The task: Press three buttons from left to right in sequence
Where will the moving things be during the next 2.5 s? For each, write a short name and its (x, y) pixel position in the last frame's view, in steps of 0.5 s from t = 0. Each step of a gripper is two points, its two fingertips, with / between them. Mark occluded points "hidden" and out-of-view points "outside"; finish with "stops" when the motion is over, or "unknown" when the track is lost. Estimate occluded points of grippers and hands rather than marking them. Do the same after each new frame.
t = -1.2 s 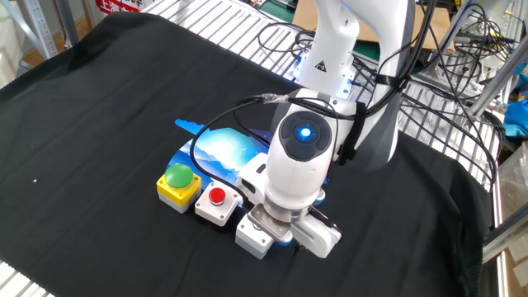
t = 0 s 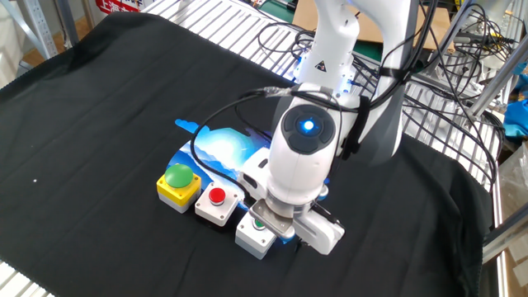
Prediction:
gripper: (263, 222)/(295, 248) (265, 217)/(297, 243) (266, 206)/(299, 234) (261, 201)/(295, 228) (256, 195)/(293, 219) (256, 177)/(295, 199)

